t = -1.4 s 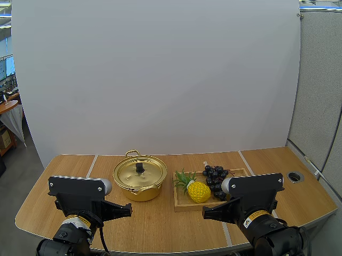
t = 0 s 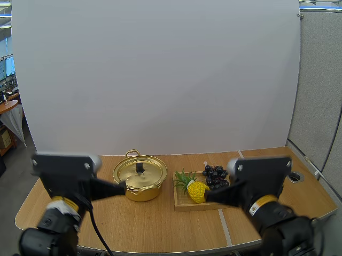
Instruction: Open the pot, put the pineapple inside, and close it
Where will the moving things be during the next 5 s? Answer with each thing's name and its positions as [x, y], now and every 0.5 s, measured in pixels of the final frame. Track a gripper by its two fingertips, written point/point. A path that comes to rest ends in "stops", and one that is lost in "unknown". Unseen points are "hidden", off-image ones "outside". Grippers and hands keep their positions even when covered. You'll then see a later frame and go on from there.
gold pot lid with black knob: [140, 172] [140, 172] [140, 172] [140, 172] [140, 172] [140, 172] [140, 172] [140, 172] [140, 172] [139, 170] [132, 122]
robot's left gripper: [94, 162]/[94, 162] [75, 119]/[75, 119] [88, 133]/[88, 133] [97, 147]/[106, 147] [91, 145]/[119, 150] [117, 150]/[139, 161] [134, 154]/[150, 164] [134, 156]/[149, 166] [134, 159]/[150, 168] [139, 165]/[146, 168] [134, 121]/[141, 125]
robot's right gripper: [234, 178]/[234, 178] [249, 132]/[249, 132] [241, 148]/[241, 148] [231, 156]/[234, 156] [218, 158]/[247, 152] [217, 158]/[247, 152] [217, 158]/[247, 152] [217, 158]/[247, 152] [215, 157]/[245, 152] stops

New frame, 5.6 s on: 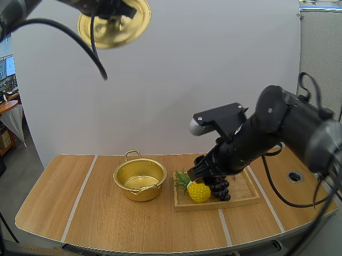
yellow toy pineapple: [194, 189] [194, 189] [194, 189] [194, 189] [194, 189] [194, 189] [194, 189] [195, 188] [196, 170] [175, 168] [154, 166]
robot's left gripper: [106, 3]/[116, 6] outside outside stops
robot's right gripper: [196, 181]/[222, 170] [193, 189]/[216, 180] [192, 182]/[211, 173] [189, 189]/[208, 180] [190, 190]/[207, 180] [189, 193]/[207, 184] [189, 198]/[206, 189] [190, 201]/[205, 193] [188, 181]/[204, 173] [160, 157]/[177, 148] [133, 167]/[149, 158]

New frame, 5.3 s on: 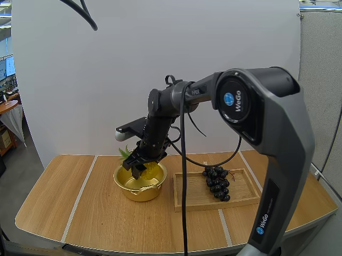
gold pot lid with black knob: hidden hidden hidden hidden hidden hidden hidden hidden [108, 27] [120, 82] [131, 138]
yellow toy pineapple: [142, 165] [144, 175] [142, 179] stops
robot's left gripper: outside outside outside outside outside outside outside outside outside [121, 70]/[129, 75] [130, 137]/[135, 143]
robot's right gripper: [136, 177]/[151, 168] [137, 186]/[151, 177] [138, 193]/[152, 184] [136, 185]/[152, 174] [132, 134]/[153, 122] [147, 125]/[171, 110] [180, 107]/[180, 107] [188, 100]/[188, 100] stops

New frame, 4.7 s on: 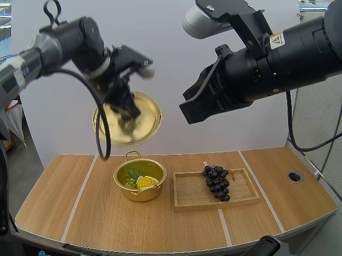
gold pot lid with black knob: [127, 119] [133, 151] [136, 160] [137, 162] [138, 167] [141, 169] [141, 171] stops
robot's left gripper: [126, 95]/[133, 100] [132, 143]/[137, 149] [139, 154]/[143, 159] [138, 152]/[142, 156] [139, 159]/[143, 163] [141, 160]/[146, 164] [142, 164]/[146, 168] [141, 164]/[147, 170] [138, 136]/[150, 146] [120, 66]/[138, 82] [111, 38]/[114, 40]

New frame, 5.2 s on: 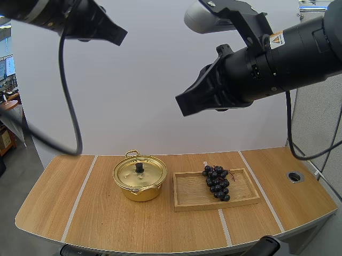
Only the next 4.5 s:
robot's left gripper: [106, 33]/[106, 33] [95, 68]/[95, 68] [82, 73]/[82, 73] [65, 91]/[65, 91] [88, 136]/[88, 136] [99, 166]/[99, 166] [103, 180]/[103, 180] [106, 190]/[106, 190] stops
robot's right gripper: [189, 99]/[189, 99] [228, 79]/[228, 79] [273, 88]/[273, 88] [259, 107]/[259, 107] [239, 138]/[239, 138] [231, 177]/[231, 177] [235, 194]/[235, 194] [237, 197]/[237, 197] stops

